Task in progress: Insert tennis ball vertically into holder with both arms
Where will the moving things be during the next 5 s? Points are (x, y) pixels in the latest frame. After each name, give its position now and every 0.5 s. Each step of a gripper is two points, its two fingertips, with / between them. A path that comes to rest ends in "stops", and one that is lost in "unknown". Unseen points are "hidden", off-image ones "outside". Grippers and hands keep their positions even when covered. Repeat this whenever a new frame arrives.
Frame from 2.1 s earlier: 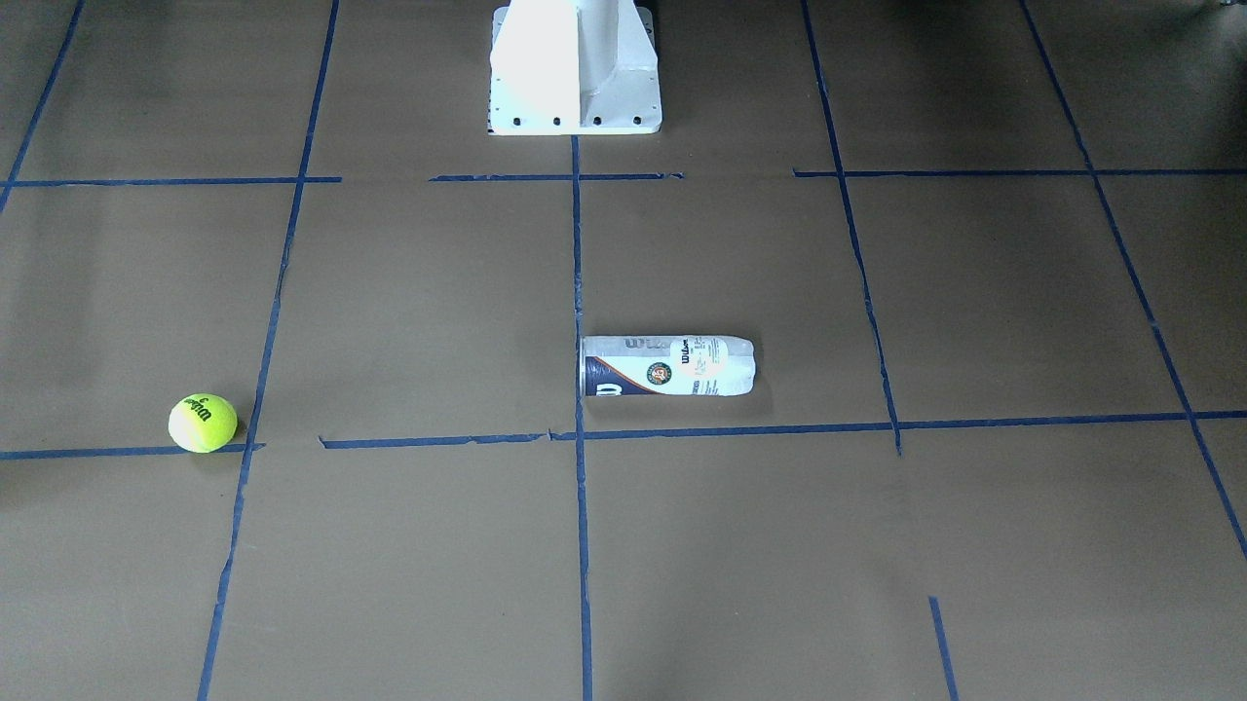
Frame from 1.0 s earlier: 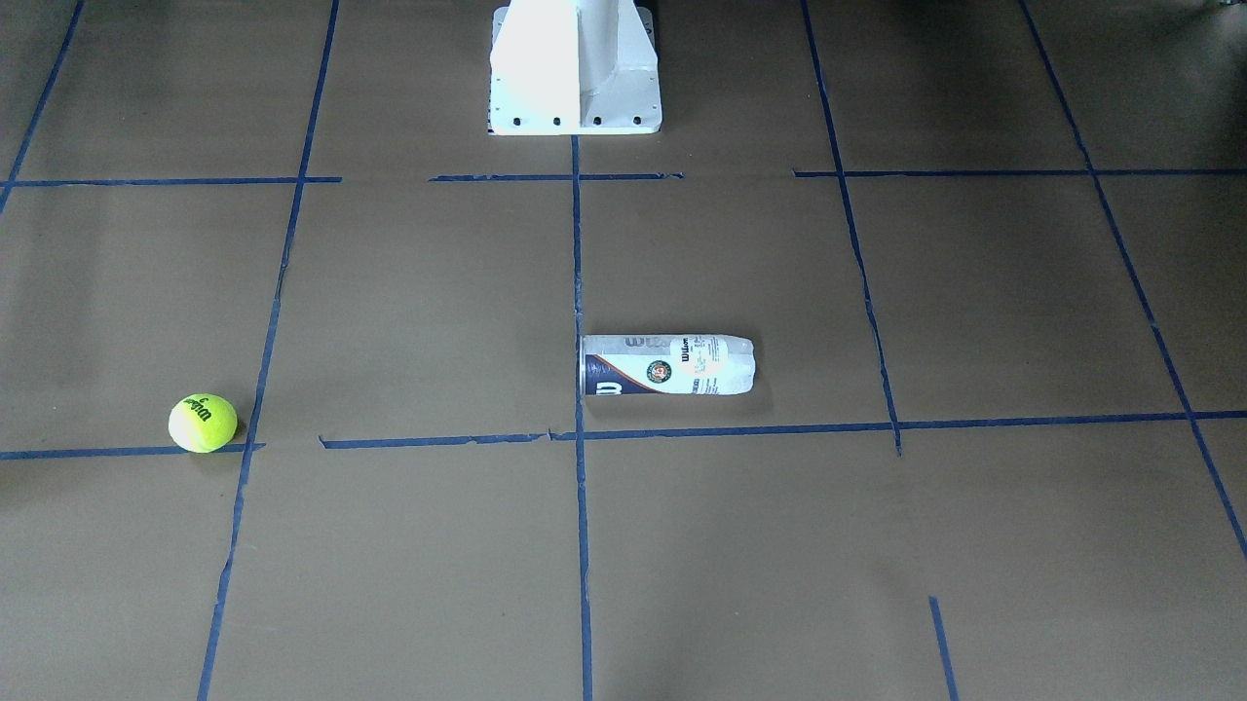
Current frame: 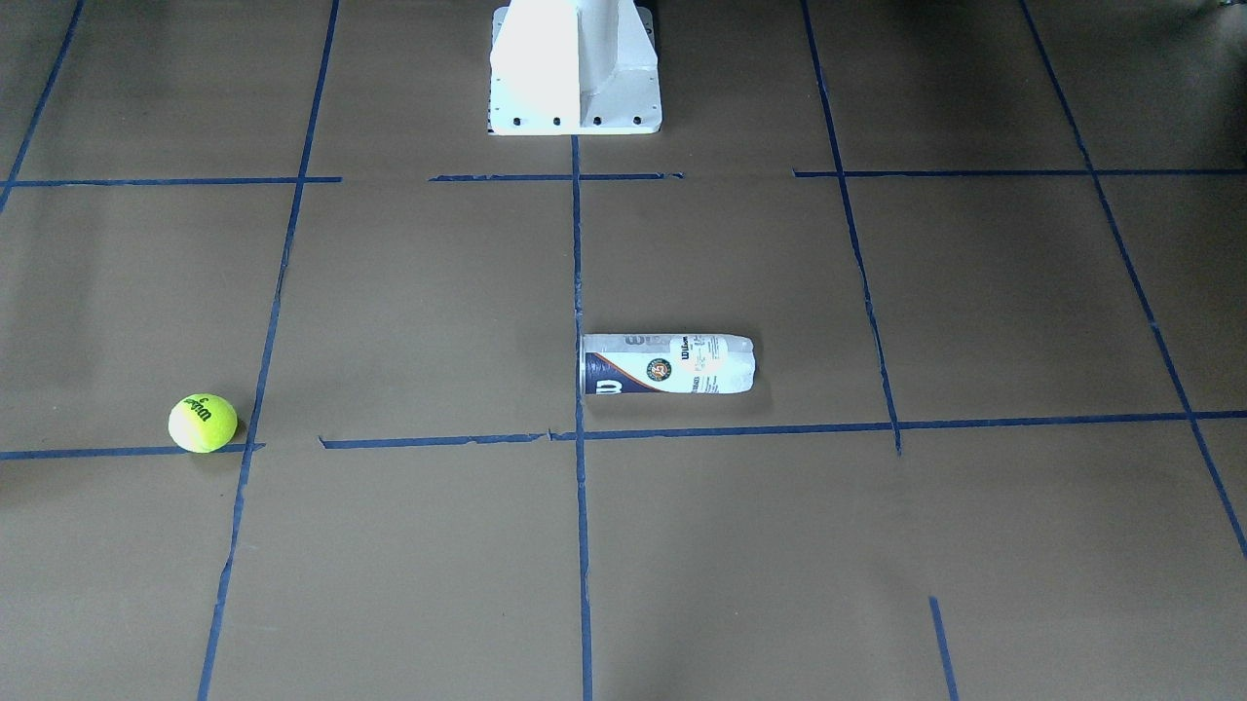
robot's left gripper: outside outside/(1224, 174) (1214, 239)/(1142, 208) (1063, 294)/(997, 241) (856, 303)/(807, 240) (712, 316)/(681, 254) (644, 334)/(636, 277) (609, 356)/(608, 303) (611, 369)/(607, 319) (609, 385)/(606, 335) (613, 391)/(610, 342)

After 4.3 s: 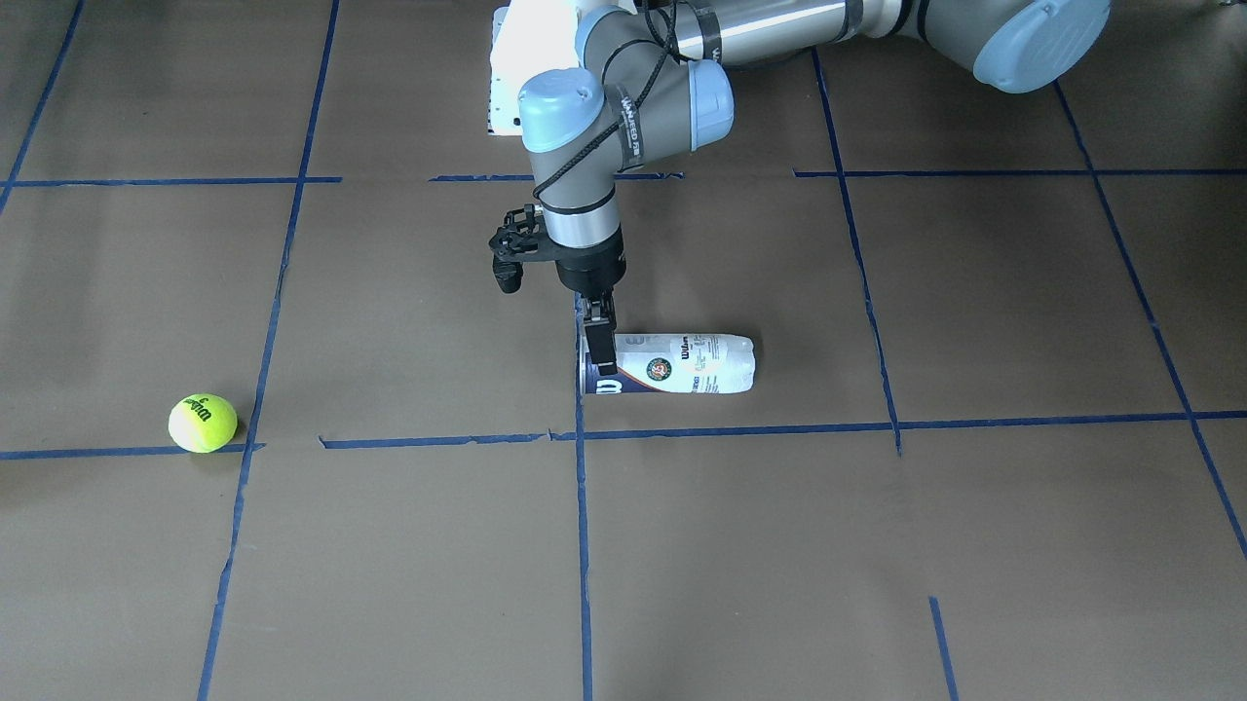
white tennis ball can: (668, 364) (668, 364) (668, 364) (668, 364) (642, 364) (614, 364) (558, 337) (534, 318) (547, 312) (560, 306) (563, 304)
robot's left gripper: (610, 378)/(606, 328) (611, 389)/(608, 340) (614, 396)/(611, 346) (614, 404)/(613, 357) (615, 404)/(614, 364) (568, 399)/(561, 361) (512, 367)/(477, 326) (539, 326)/(493, 281) (571, 321)/(520, 278) stops

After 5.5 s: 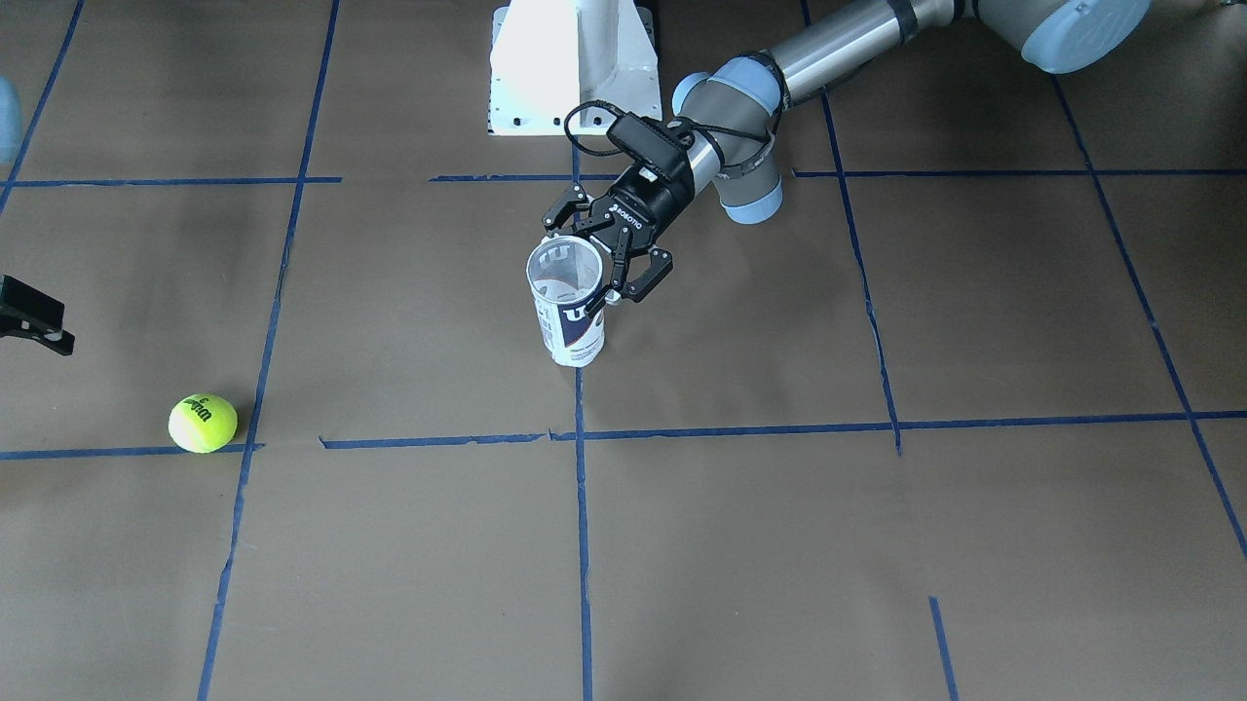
yellow tennis ball: (203, 423) (203, 423) (203, 423) (203, 423) (214, 421) (226, 418) (254, 403) (355, 326) (454, 250) (512, 223) (538, 222)
robot's right gripper: (69, 349)/outside (145, 366)/(60, 378) (199, 377)/(116, 390) (229, 403)/(149, 420) (243, 419)/(165, 437) (240, 428)/(184, 441) (286, 411)/(230, 426) (397, 327)/(344, 340) (493, 252)/(439, 264) (555, 225)/(499, 236) (576, 229)/(519, 239)

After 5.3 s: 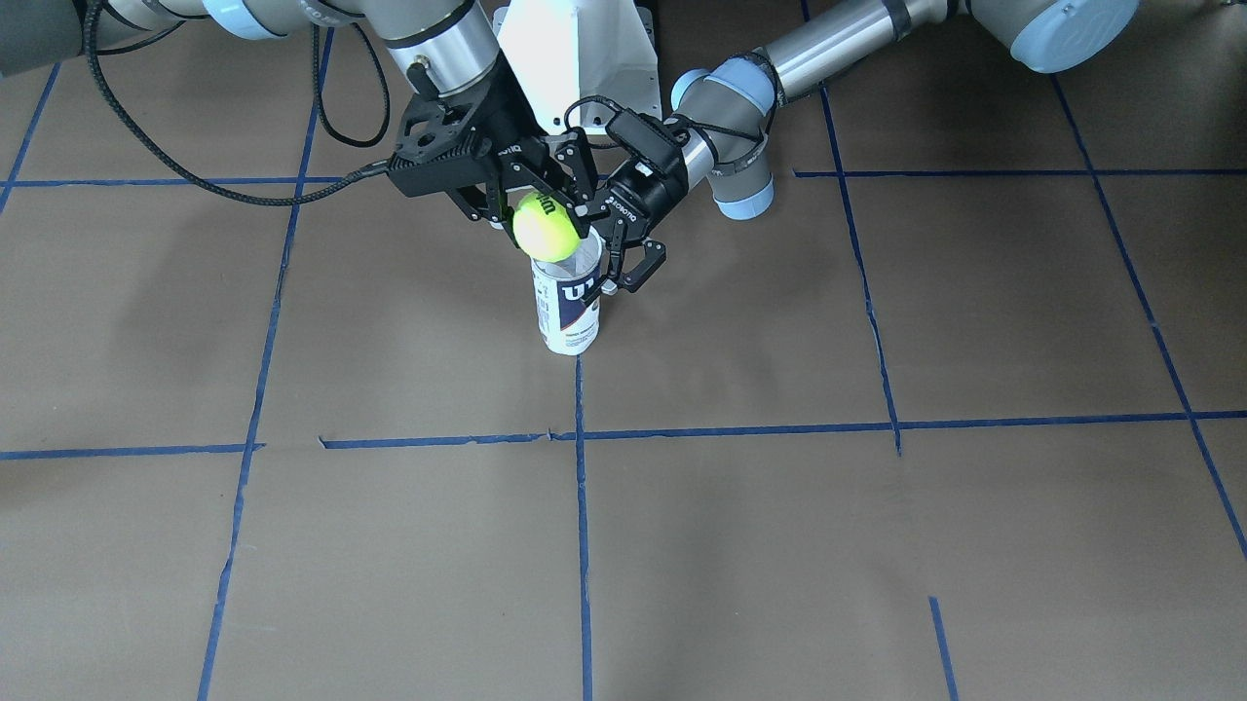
robot's right gripper: (589, 240)/(532, 249) (603, 232)/(527, 245) (596, 225)/(516, 240) (472, 275)/(390, 292) (267, 390)/(174, 400) (39, 465)/outside outside outside outside outside outside

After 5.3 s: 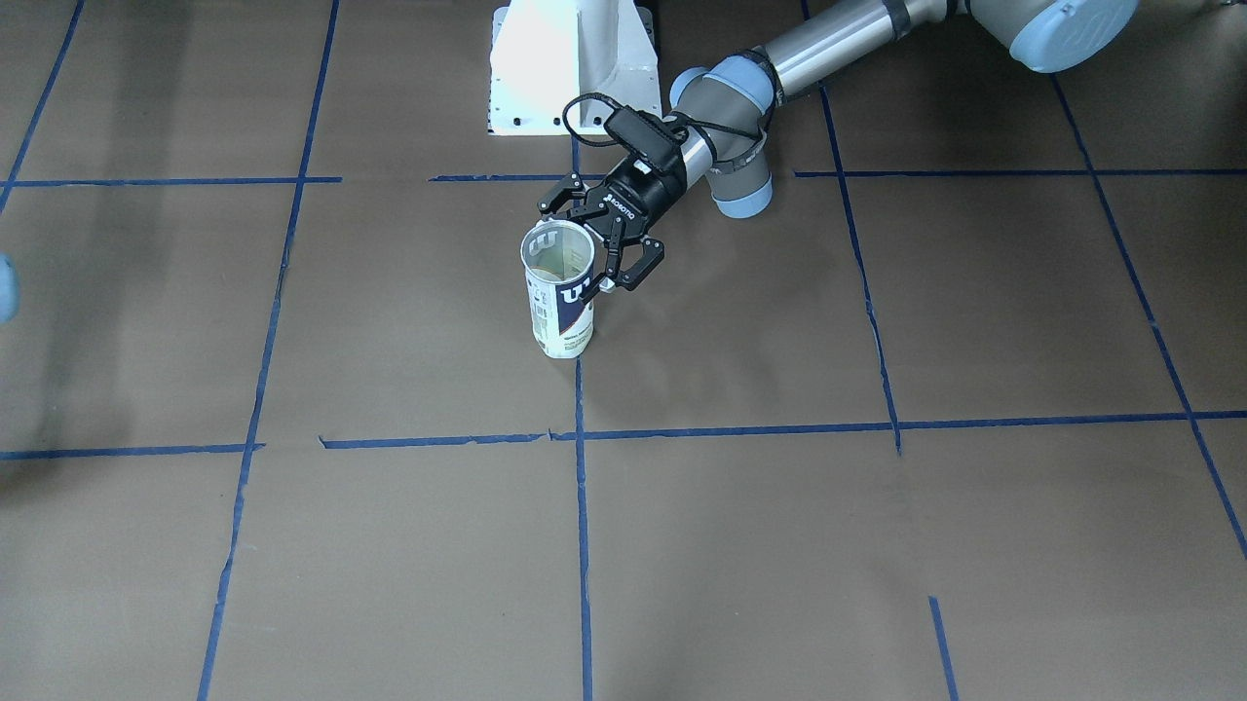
yellow tennis ball: hidden hidden (142, 403) (301, 328) (468, 248) (546, 214) (550, 223) (555, 259) (559, 290) stops
robot's left gripper: (577, 305)/(527, 262) (575, 304)/(525, 261) (575, 304)/(525, 261) (574, 304)/(524, 260) (575, 304)/(525, 261) (577, 305)/(527, 262) (577, 305)/(527, 262) (578, 305)/(528, 262) (577, 300)/(523, 254) (569, 276)/(511, 223) (582, 264)/(516, 207)
robot's right gripper: outside outside (165, 415)/(106, 432) (434, 270)/(384, 283) (563, 221)/(513, 234) (583, 219)/(531, 231) (591, 218)/(527, 232) (592, 214)/(521, 230) (561, 224)/(489, 239) (436, 247)/(364, 263) (344, 266)/(272, 284)

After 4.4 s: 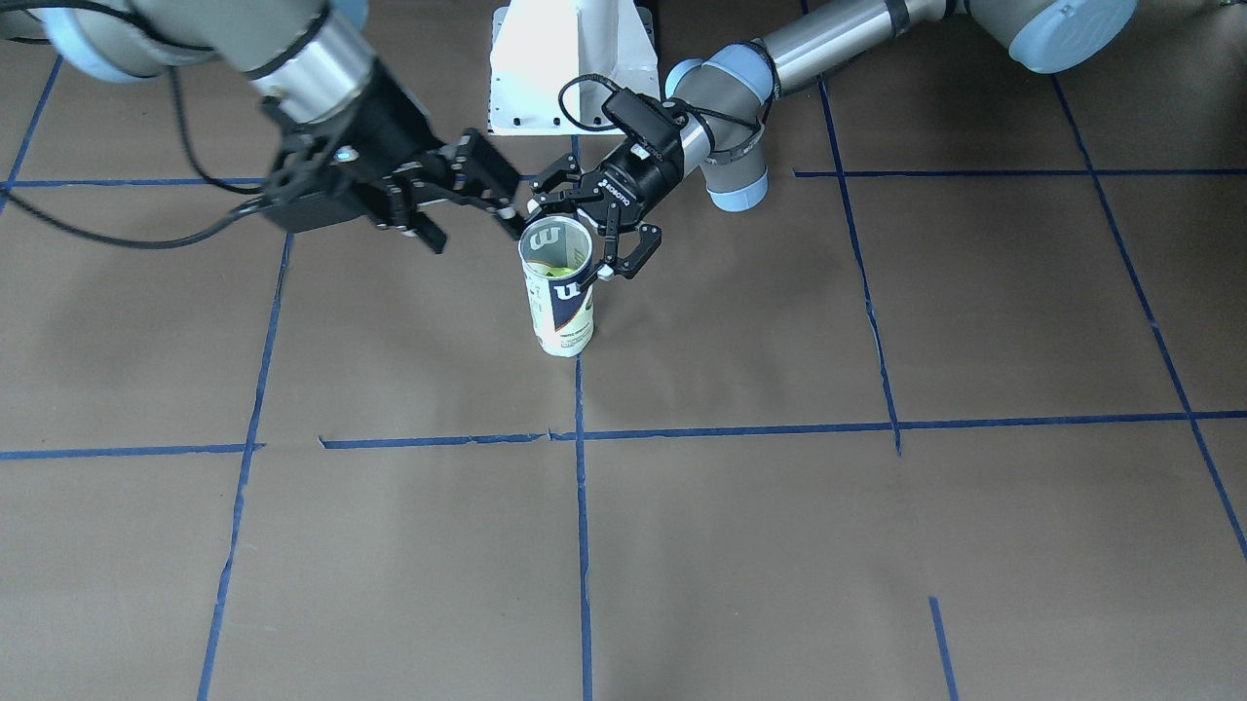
robot's left gripper: (570, 279)/(512, 227) (578, 263)/(513, 207) (645, 296)/(566, 237) (743, 368)/(654, 323) (938, 448)/(847, 413) (1162, 459)/(1071, 434) outside/(1245, 379) outside outside outside outside
robot's right gripper: (449, 245)/(377, 260) (352, 264)/(279, 282) (275, 285)/(201, 305) (173, 309)/(95, 329) (77, 318)/outside outside outside outside outside outside outside

